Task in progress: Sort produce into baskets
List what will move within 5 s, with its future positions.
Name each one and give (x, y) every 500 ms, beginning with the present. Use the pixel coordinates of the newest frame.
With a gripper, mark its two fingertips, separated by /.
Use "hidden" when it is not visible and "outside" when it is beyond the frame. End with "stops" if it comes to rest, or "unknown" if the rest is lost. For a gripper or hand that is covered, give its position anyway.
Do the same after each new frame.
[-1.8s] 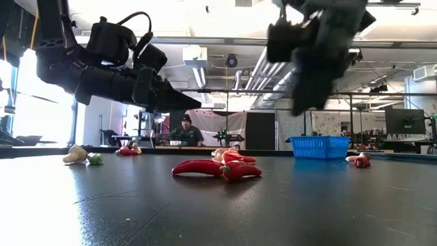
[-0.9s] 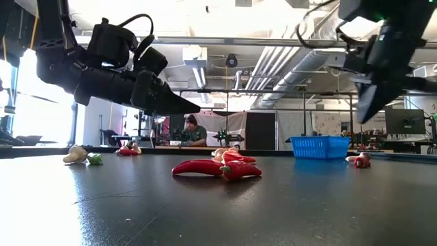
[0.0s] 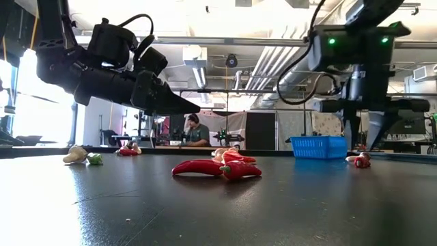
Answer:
left gripper: (201, 109)/(199, 108) (200, 111)/(199, 110) (200, 114)/(199, 112) (200, 116)/(199, 115) (200, 118)/(199, 116) (201, 118)/(199, 117) (204, 119)/(203, 118) (219, 123)/(218, 121) (230, 136)/(229, 135) (232, 145)/(231, 142) (234, 147)/(231, 145)
right gripper: (352, 150)/(369, 151) (356, 160)/(368, 159) outside outside outside outside outside (382, 119)/(386, 120) (357, 138)/(360, 138) (352, 137)/(355, 137) (346, 137)/(350, 137)

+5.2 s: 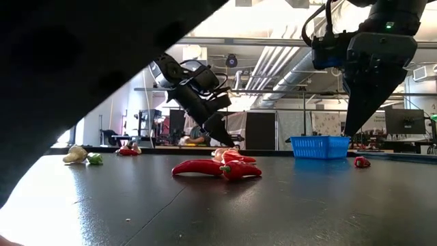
left gripper: (234, 146)/(232, 145) (232, 146)/(230, 144) (230, 145)/(228, 144) (229, 145)/(228, 144) (230, 146)/(229, 144) (230, 144)/(229, 143) (222, 130)/(221, 129) (206, 102)/(205, 101) (192, 95)/(190, 93) (185, 96)/(184, 95) (184, 97)/(183, 96)
right gripper: (345, 137)/(348, 137) (348, 137)/(351, 137) (351, 137)/(354, 137) (352, 137)/(355, 137) (352, 137)/(355, 137) (333, 131)/(336, 131) (286, 117)/(288, 118) (243, 107)/(245, 109) (241, 125)/(245, 127) (234, 136)/(245, 139) (226, 141)/(236, 144)

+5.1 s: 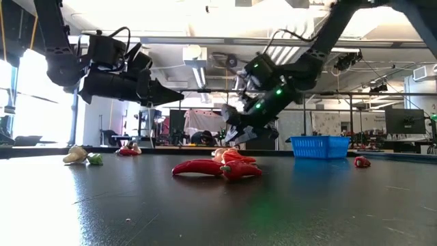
mushroom: (236, 150) (238, 150) (254, 128) hidden hidden hidden hidden hidden hidden hidden hidden
garlic bulb: (221, 155) (221, 155) (221, 155) (221, 155) (221, 155) (221, 155) (221, 155) (221, 155) (238, 112) (282, 45) (352, 27)
left gripper: (184, 97)/(183, 96) (184, 100)/(182, 99) (183, 103)/(182, 102) (188, 109)/(188, 107) (196, 116)/(198, 113) (204, 123)/(208, 120) (216, 146)/(223, 139) (223, 159)/(228, 152) (241, 110)/(240, 107) (287, 38)/(284, 39) (362, 17)/(358, 20)
right gripper: (225, 141)/(234, 145) (233, 148)/(238, 151) (246, 126)/(249, 128) outside outside outside outside outside (325, 98)/(328, 101) (309, 100)/(311, 103) (295, 102)/(297, 104)

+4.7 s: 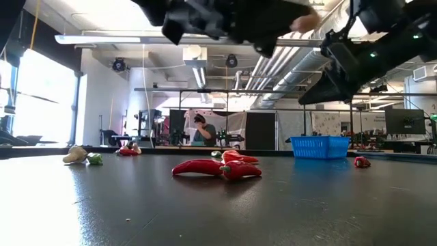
garlic bulb: (305, 20) (384, 32) (429, 37) hidden hidden hidden hidden hidden hidden hidden hidden
left gripper: (311, 11)/(308, 14) (396, 22)/(391, 24) (436, 39)/(436, 40) (436, 58)/(436, 58) outside (403, 26)/(396, 29) (340, 41)/(335, 43) (236, 67)/(234, 67) (167, 93)/(166, 92) (149, 121)/(149, 119) (135, 144)/(136, 141)
right gripper: (298, 102)/(300, 104) (292, 103)/(294, 105) (289, 101)/(291, 103) (290, 102)/(292, 104) (290, 103)/(292, 105) (291, 104)/(293, 106) (288, 97)/(290, 99) (284, 85)/(286, 89) (282, 78)/(283, 82) stops

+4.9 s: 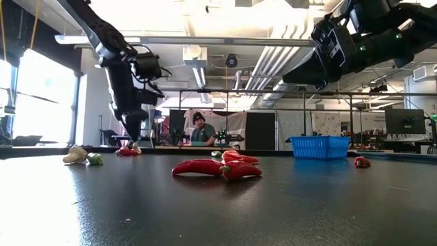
brown-capped mushroom: (135, 148) (135, 148) (140, 145) (166, 122) (231, 64) (329, 10) (397, 15) hidden hidden hidden hidden
left gripper: (135, 142)/(136, 140) (137, 150)/(134, 146) (141, 147)/(138, 144) (167, 122)/(165, 120) (231, 57)/(228, 60) (327, 0)/(323, 3) (407, 6)/(401, 10) (436, 31)/(436, 34) (436, 68)/(436, 68) (436, 27)/(436, 29) (308, 30)/(306, 29)
right gripper: (282, 78)/(283, 82) (282, 78)/(283, 82) (283, 81)/(284, 85) (283, 83)/(284, 87) (287, 91)/(291, 96) (314, 97)/(325, 109) (341, 100)/(350, 109) (343, 107)/(347, 111) (343, 107)/(347, 111) (335, 109)/(339, 113) (316, 96)/(319, 100)

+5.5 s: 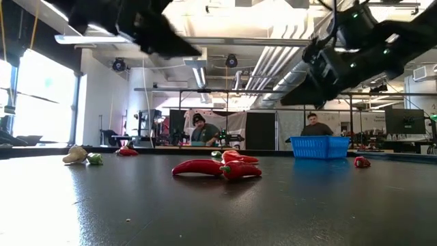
mushroom: (124, 150) (124, 150) (117, 150) (106, 150) (106, 150) (106, 150) (111, 151) (113, 151) (115, 150) (119, 150) (120, 150)
left gripper: (202, 55)/(200, 53) (151, 103)/(149, 102) (129, 132)/(126, 131) (127, 148)/(122, 147) (121, 146)/(117, 142) (114, 146)/(109, 144) (112, 148)/(105, 144) (119, 149)/(113, 146) (118, 151)/(113, 149) (126, 147)/(122, 146) (128, 148)/(123, 146)
right gripper: (280, 102)/(282, 105) (274, 112)/(276, 115) (272, 116)/(274, 120) stops

